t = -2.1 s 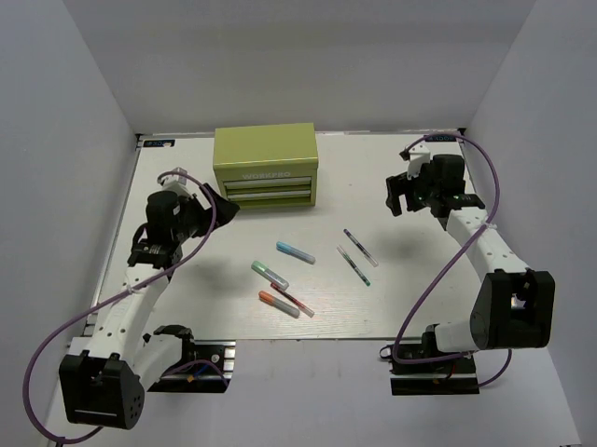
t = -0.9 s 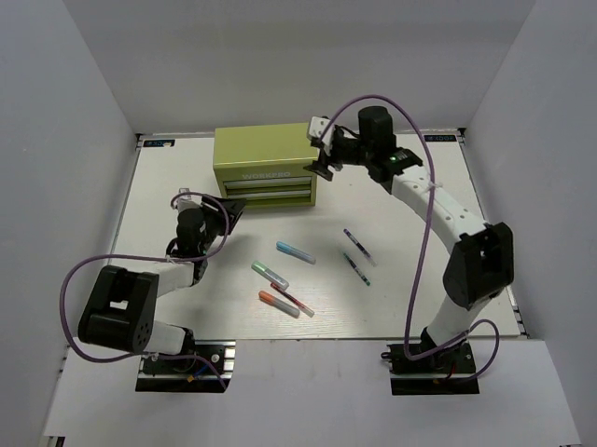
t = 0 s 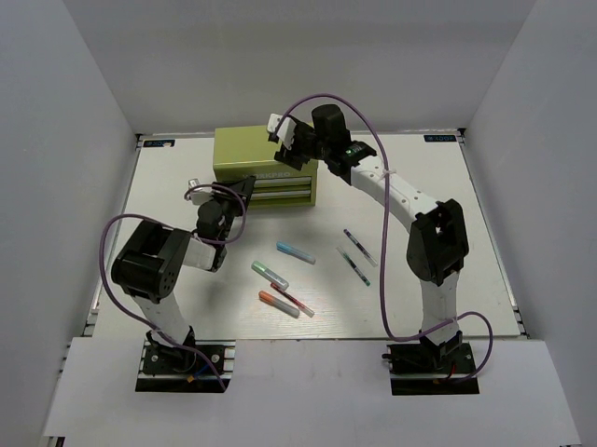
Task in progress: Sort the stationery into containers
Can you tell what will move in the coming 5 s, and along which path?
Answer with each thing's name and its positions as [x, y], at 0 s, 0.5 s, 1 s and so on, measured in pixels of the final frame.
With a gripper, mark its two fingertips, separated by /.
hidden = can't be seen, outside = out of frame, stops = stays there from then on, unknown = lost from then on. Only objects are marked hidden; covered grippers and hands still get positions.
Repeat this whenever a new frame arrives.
green highlighter: [270, 275] [270, 275] [270, 275] [270, 275] [270, 275] [270, 275] [270, 275] [270, 275] [270, 275] [271, 275] [282, 283]
robot's left gripper: [251, 185]/[253, 177] [256, 186]/[257, 179] [255, 186]/[255, 179] [257, 181]/[256, 177] [256, 179]/[256, 177] [257, 184]/[257, 182] [257, 191]/[257, 189] [257, 198]/[257, 196] [258, 205]/[257, 203] [254, 236]/[257, 220] [253, 232]/[255, 216]
robot's right gripper: [279, 156]/[285, 134] [282, 154]/[288, 134] [282, 154]/[288, 135] [283, 154]/[288, 135] [286, 165]/[290, 146] [286, 172]/[291, 148] [286, 171]/[291, 147] [286, 169]/[292, 146] [286, 169]/[292, 146] [286, 170]/[294, 142] [298, 175]/[306, 146]

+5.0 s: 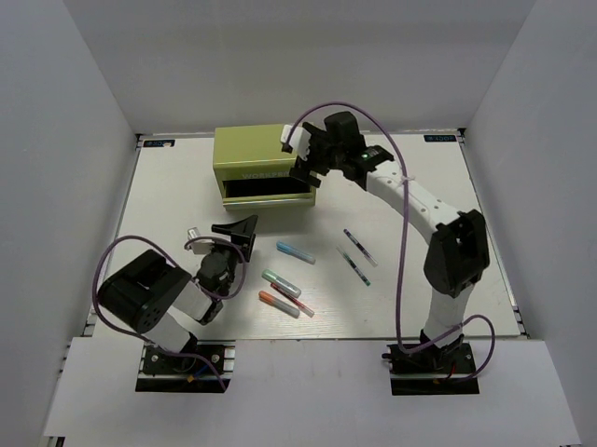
blue highlighter: [296, 252] [296, 252] [296, 252] [295, 253] [291, 250] [281, 224] [276, 196] [274, 191] stops
robot's left gripper: [253, 232]/[255, 216] [248, 215]/[263, 199] [224, 258]/[246, 242] [216, 270]/[237, 253] [228, 270]/[243, 263] [244, 268]/[255, 265] [246, 269]/[255, 258] [248, 280]/[254, 263] [249, 300]/[256, 281] [253, 308]/[261, 290] [258, 301]/[267, 285]
robot's right gripper: [298, 175]/[306, 146] [325, 237]/[325, 227] [306, 266]/[308, 248] [298, 259]/[302, 242] [299, 259]/[299, 255] [287, 214]/[287, 209] [279, 187]/[280, 181] [277, 185]/[280, 169] [311, 184]/[314, 176] [337, 188]/[342, 178] [346, 191]/[352, 179]

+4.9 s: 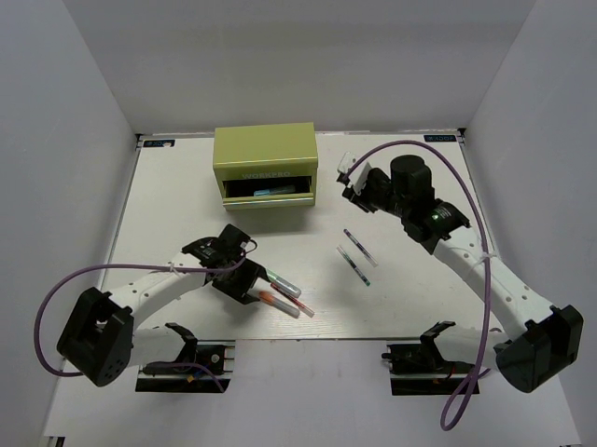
orange highlighter: [279, 304] [280, 304] [285, 304] [283, 273] [286, 210] [281, 184] [274, 179] hidden hidden hidden hidden
robot's left gripper: [258, 299]/[268, 282] [258, 307]/[266, 293] [276, 301]/[280, 296] [271, 283]/[274, 278] [275, 204]/[277, 198] [269, 182]/[269, 176] [264, 182]/[264, 175] [265, 189]/[266, 170] [231, 225]/[242, 206] [217, 276]/[236, 259] [202, 281]/[222, 265]
robot's right gripper: [346, 191]/[352, 180] [347, 201]/[353, 189] [350, 207]/[356, 196] [348, 217]/[359, 197] [354, 217]/[357, 210] [356, 222]/[360, 215] [355, 225]/[362, 212] [351, 230]/[358, 216] [324, 253]/[325, 236] [283, 265]/[284, 250] [269, 280]/[272, 266]

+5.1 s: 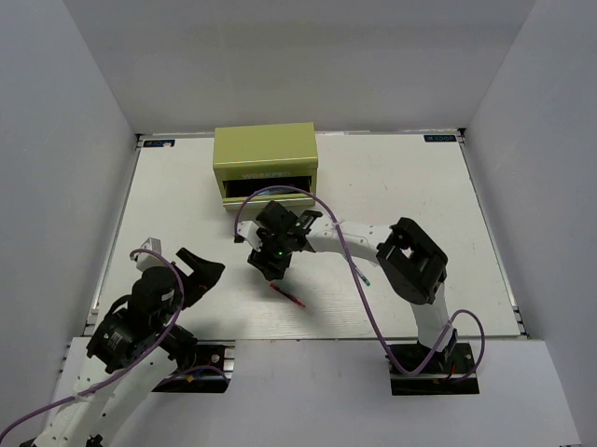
green highlighter: [282, 283] [282, 283] [288, 277] [287, 261] hidden hidden [259, 193] [252, 194] [252, 194] hidden hidden
robot's left gripper: [201, 281]/[221, 265] [201, 282]/[221, 266] [202, 283]/[221, 265] [210, 281]/[227, 262] [224, 277]/[239, 258] [224, 276]/[239, 257] [225, 275]/[240, 256] [225, 274]/[241, 255] [226, 274]/[242, 256] [228, 268]/[244, 249] [238, 263]/[251, 244]
robot's right gripper: [267, 279]/[271, 265] [267, 279]/[272, 266] [276, 276]/[278, 270] [265, 248]/[266, 240] [255, 181]/[256, 173] [257, 175]/[258, 168] [259, 186]/[260, 170] [265, 208]/[265, 208] [273, 214]/[273, 214] [275, 191]/[275, 191] [279, 185]/[279, 185]

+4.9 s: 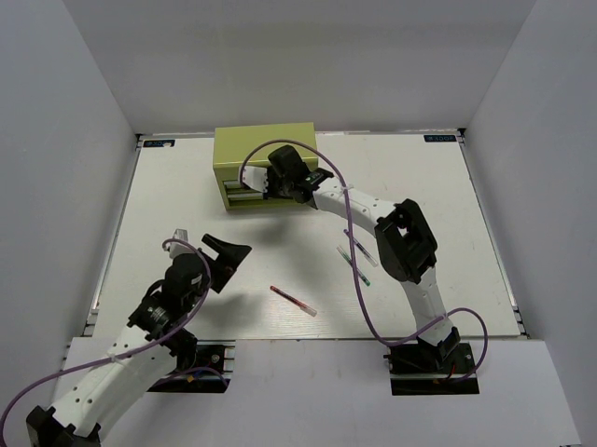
robot's left gripper: [235, 266]/[248, 248] [250, 238]/[253, 233] [259, 227]/[264, 211] [264, 207]/[266, 197] [264, 198]/[265, 188] [266, 196]/[267, 187] [269, 191]/[269, 186] [269, 191]/[270, 186] [268, 193]/[268, 189] [268, 202]/[269, 197] [264, 213]/[266, 200]
robot's right gripper: [279, 184]/[279, 184] [291, 195]/[298, 171] [304, 184]/[313, 160] [319, 188]/[329, 166] [319, 186]/[329, 164] [316, 179]/[326, 157] [308, 176]/[318, 150] [302, 177]/[309, 147] [289, 176]/[292, 146] [286, 169]/[291, 143] [286, 170]/[292, 142]

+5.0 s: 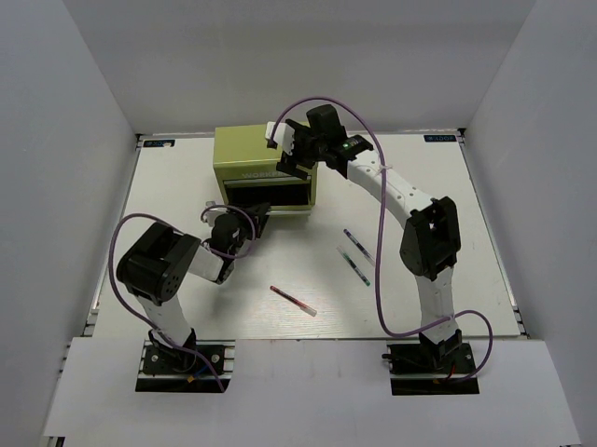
blue pen: [360, 248] [360, 248] [360, 248] [360, 248] [360, 248] [360, 244] [341, 208] [285, 193] hidden hidden hidden
robot's left gripper: [266, 213]/[267, 203] [256, 213]/[260, 192] [251, 240]/[257, 221] [237, 259]/[245, 243] [226, 270]/[245, 259] [230, 281]/[249, 273] [232, 289]/[251, 280] [235, 287]/[253, 278] [240, 285]/[256, 274] [248, 289]/[262, 280] [265, 300]/[281, 287]
robot's right gripper: [286, 169]/[292, 142] [300, 180]/[307, 150] [333, 219]/[342, 197] [351, 244]/[359, 234] [353, 250]/[363, 242] [358, 245]/[360, 243] [339, 209]/[339, 208] [279, 190]/[278, 189] [275, 195]/[275, 185] [301, 202]/[301, 201] [344, 228]/[346, 224]

